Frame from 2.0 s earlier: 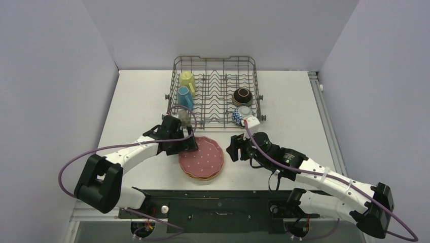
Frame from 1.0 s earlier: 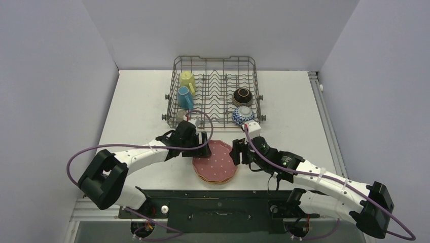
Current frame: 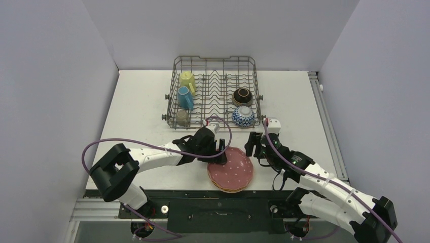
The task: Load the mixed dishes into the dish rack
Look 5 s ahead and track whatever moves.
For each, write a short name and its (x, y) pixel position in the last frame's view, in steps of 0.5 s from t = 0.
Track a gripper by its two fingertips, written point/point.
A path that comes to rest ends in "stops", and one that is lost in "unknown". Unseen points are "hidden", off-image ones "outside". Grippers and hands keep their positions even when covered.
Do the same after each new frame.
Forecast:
wire dish rack: (214, 93) (214, 93) (214, 93) (214, 93) (214, 93) (214, 93) (214, 93) (213, 95) (211, 98) (210, 100) (210, 101)
blue mug: (185, 98) (185, 98) (185, 98) (185, 98) (185, 98) (185, 98) (185, 99) (183, 98) (179, 98) (177, 96) (176, 95)
dark brown bowl: (243, 97) (243, 97) (243, 97) (243, 97) (243, 97) (243, 97) (243, 97) (241, 101) (237, 107) (233, 112) (231, 115)
blue and white patterned bowl: (243, 116) (243, 116) (243, 116) (243, 116) (243, 116) (243, 116) (243, 116) (239, 121) (232, 127) (227, 131) (222, 134)
robot's left gripper: (214, 159)/(226, 161) (208, 158)/(225, 161) (194, 142)/(212, 142) (189, 131)/(206, 127) (193, 130)/(209, 124) (195, 130)/(209, 124) (192, 129)/(206, 121) (189, 128)/(203, 120) (183, 126)/(197, 118) (180, 128)/(193, 121) (182, 128)/(185, 126)
robot's right gripper: (247, 145)/(259, 146) (251, 123)/(264, 124) (257, 109)/(269, 110) (258, 95)/(268, 96) (258, 92)/(266, 92) (258, 94)/(260, 94) (258, 94)/(259, 94) (256, 99)/(257, 99) (251, 108)/(251, 108) (246, 114)/(246, 114) (243, 117)/(244, 117)

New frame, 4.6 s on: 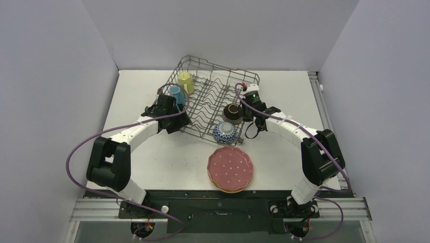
wire dish rack: (210, 101) (211, 101) (211, 102) (211, 103) (212, 103) (210, 105) (208, 106) (208, 106) (209, 106) (218, 102) (223, 100)
yellow mug: (186, 82) (187, 81) (189, 81) (190, 80) (192, 80) (199, 80) (206, 79) (206, 79) (208, 79) (217, 75) (221, 74)
blue mug: (176, 96) (176, 95) (176, 94) (177, 93) (178, 91) (183, 87) (187, 83) (187, 83) (189, 81) (198, 77) (203, 76)
small grey cup: hidden hidden hidden hidden hidden hidden (170, 89) (170, 89) (172, 87) (181, 83) (186, 81)
dark brown bowl: (232, 113) (230, 116) (228, 119) (226, 121) (225, 122) (217, 127) (208, 132) (208, 132) (208, 131) (216, 126) (221, 124)
blue and white patterned bowl: (225, 132) (221, 134) (217, 136) (213, 137) (209, 138) (197, 137) (184, 136) (184, 136) (183, 134) (192, 129) (197, 127)
robot's left gripper: (181, 128)/(191, 123) (182, 127)/(183, 126) (179, 127)/(181, 126) (172, 124)/(174, 124) (170, 123)/(172, 122) (165, 118)/(168, 118) (162, 103)/(162, 103) (163, 104)/(163, 104) (164, 101)/(164, 101) (172, 95)/(172, 95) (179, 94)/(180, 94)
robot's right gripper: (245, 115)/(246, 115) (242, 119)/(243, 119) (238, 123)/(238, 123) (230, 129)/(230, 129) (237, 127)/(244, 127) (245, 105)/(255, 105) (247, 97)/(256, 98) (246, 102)/(253, 103) (252, 105)/(252, 105) (260, 103)/(260, 103) (266, 100)/(266, 100)

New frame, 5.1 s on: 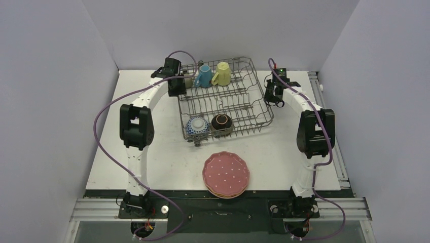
robot's left gripper: (179, 95)/(184, 94) (175, 96)/(184, 94) (166, 101)/(183, 98) (165, 117)/(184, 115) (173, 132)/(192, 133) (188, 143)/(206, 147) (192, 160)/(209, 164) (199, 171)/(210, 171) (205, 172)/(210, 172) (205, 173)/(205, 173) (198, 172)/(198, 172)
robot's right gripper: (266, 99)/(266, 100) (266, 96)/(272, 99) (272, 89)/(281, 94) (270, 102)/(277, 112) (251, 117)/(264, 123) (254, 123)/(272, 128) (259, 134)/(274, 139) (251, 144)/(263, 145) (247, 149)/(259, 149) stops

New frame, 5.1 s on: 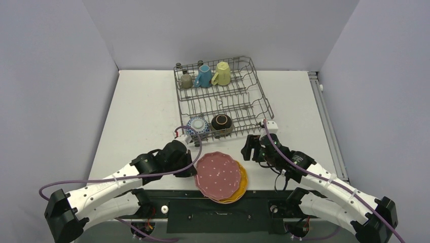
pink polka-dot plate: (218, 176) (215, 175) (214, 175) (214, 175) (212, 175) (212, 175) (215, 167) (221, 151) (231, 128) (242, 107) (247, 89)
robot's left gripper: (196, 172)/(196, 172) (193, 172)/(193, 172) (192, 175)/(192, 175) (192, 176)/(192, 176) (192, 177)/(192, 177) (191, 178)/(191, 178) (189, 167)/(199, 165) (182, 153)/(198, 153) (175, 143)/(193, 146) (175, 144)/(193, 149) (176, 145)/(193, 151)
robot's right gripper: (243, 151)/(254, 151) (235, 159)/(245, 158) (231, 170)/(240, 169) (225, 174)/(232, 175) (225, 174)/(227, 175) (224, 172)/(226, 172) (228, 168)/(229, 168) (236, 148)/(237, 148) (246, 125)/(248, 125) (257, 105)/(259, 106) (262, 86)/(264, 87)

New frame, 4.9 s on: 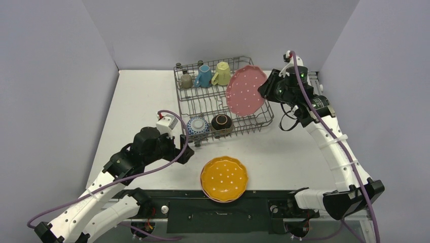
pink polka-dot plate: (247, 91) (251, 79) (250, 73) (247, 76) (246, 75) (246, 78) (247, 82) (247, 84) (247, 86) (247, 88) (247, 91)
blue and white patterned bowl: (198, 127) (198, 127) (198, 127) (198, 127) (198, 127) (198, 127) (198, 127) (197, 126) (196, 126) (193, 124) (190, 121)
robot's left gripper: (176, 145)/(193, 151) (174, 144)/(191, 150) (173, 144)/(190, 149) (172, 143)/(189, 148) (171, 143)/(189, 147) (169, 142)/(187, 146) (168, 142)/(187, 145) stops
robot's right gripper: (261, 88)/(263, 89) (263, 75)/(266, 76) (260, 68)/(263, 68) (256, 70)/(259, 70) (255, 68)/(257, 68) (255, 69)/(258, 69) (252, 73)/(255, 73) (253, 73)/(255, 72) (251, 75)/(253, 75) (249, 81)/(252, 81) (250, 87)/(253, 88)

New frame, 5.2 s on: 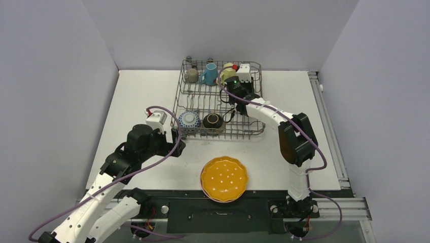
dark brown bowl: (212, 123) (212, 123) (212, 123) (212, 123) (212, 123) (212, 123) (212, 123) (212, 123) (212, 123) (218, 123) (222, 124)
blue and white patterned bowl: (189, 121) (189, 121) (189, 121) (189, 121) (189, 121) (189, 121) (189, 121) (189, 121) (189, 121) (194, 124) (198, 126)
robot's left gripper: (166, 141)/(184, 144) (167, 141)/(185, 144) (167, 141)/(185, 144) (166, 141)/(184, 144) (166, 141)/(184, 143) (163, 141)/(182, 140) (158, 129)/(173, 124) (166, 119)/(172, 117) (172, 119)/(173, 119) (181, 124)/(182, 124) (181, 127)/(186, 126)
robot's right gripper: (251, 89)/(253, 89) (250, 90)/(254, 90) (246, 90)/(254, 91) (247, 88)/(257, 90) (247, 98)/(258, 99) (247, 112)/(257, 112) (243, 128)/(251, 128) (242, 134)/(249, 133) (243, 139)/(250, 138) (246, 143)/(254, 143) (250, 154)/(258, 155)

